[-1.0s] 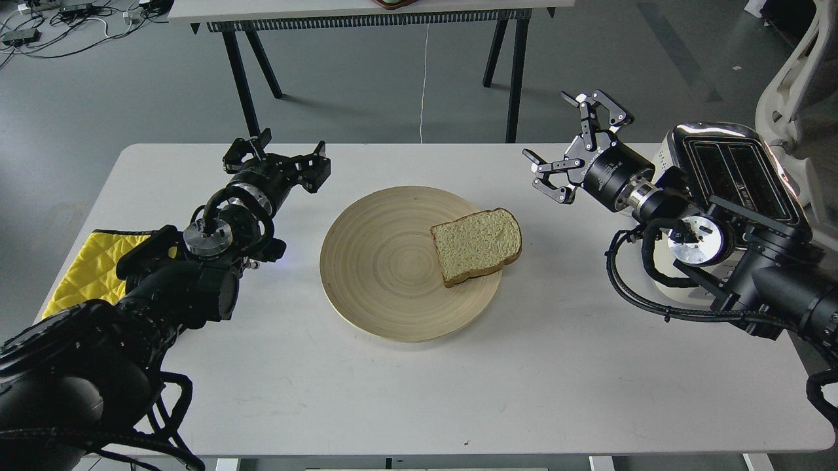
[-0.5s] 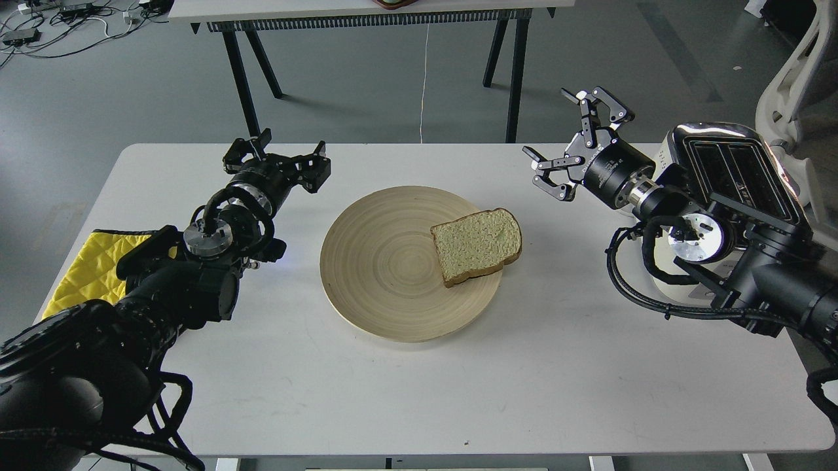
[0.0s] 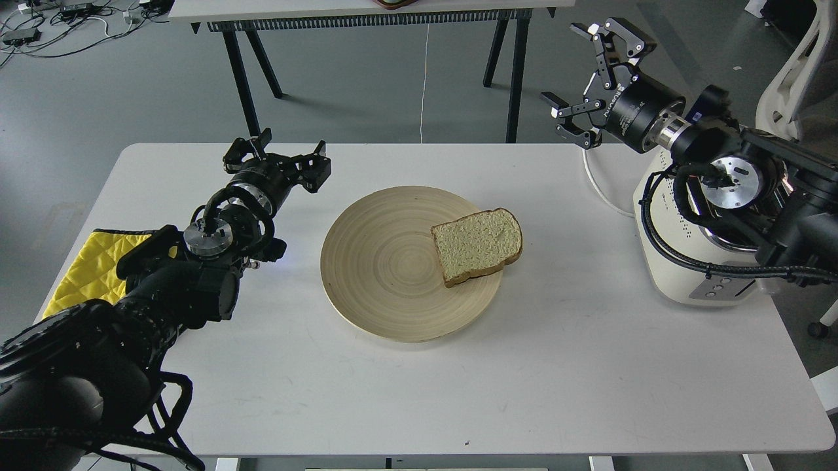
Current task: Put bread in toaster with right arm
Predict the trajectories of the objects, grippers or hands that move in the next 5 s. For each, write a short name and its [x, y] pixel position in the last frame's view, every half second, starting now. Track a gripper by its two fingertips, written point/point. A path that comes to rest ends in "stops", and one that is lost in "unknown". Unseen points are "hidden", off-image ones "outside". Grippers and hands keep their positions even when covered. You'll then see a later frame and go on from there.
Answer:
slice of bread: [475, 245] [475, 245] [475, 245] [475, 245] [475, 245] [475, 245] [474, 243] [468, 229] [523, 86] [706, 5] [762, 76]
robot's right gripper: [576, 30]/[547, 93] [555, 100]/[567, 146] [522, 161]/[550, 192] [509, 189]/[540, 216] [504, 210]/[532, 233] [505, 218]/[521, 231] [507, 219]/[516, 226] [503, 209]/[504, 210] [549, 80]/[549, 80] outside outside

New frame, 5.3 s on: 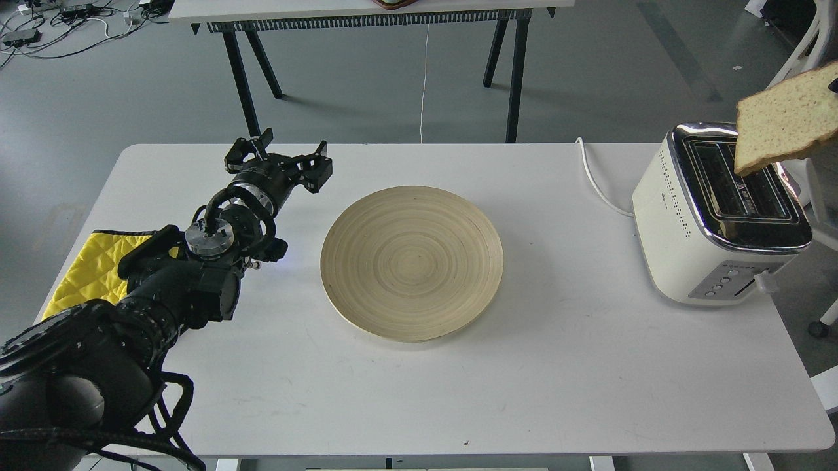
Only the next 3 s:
slice of bread: [791, 119] [770, 133] [764, 148] [756, 162] [726, 170] hidden [715, 171]
robot's right gripper: outside [822, 97]/[822, 97] [819, 111]/[819, 111] [799, 129]/[800, 130] [757, 127]/[805, 151] [680, 36]/[708, 81] [525, 49]/[519, 110]

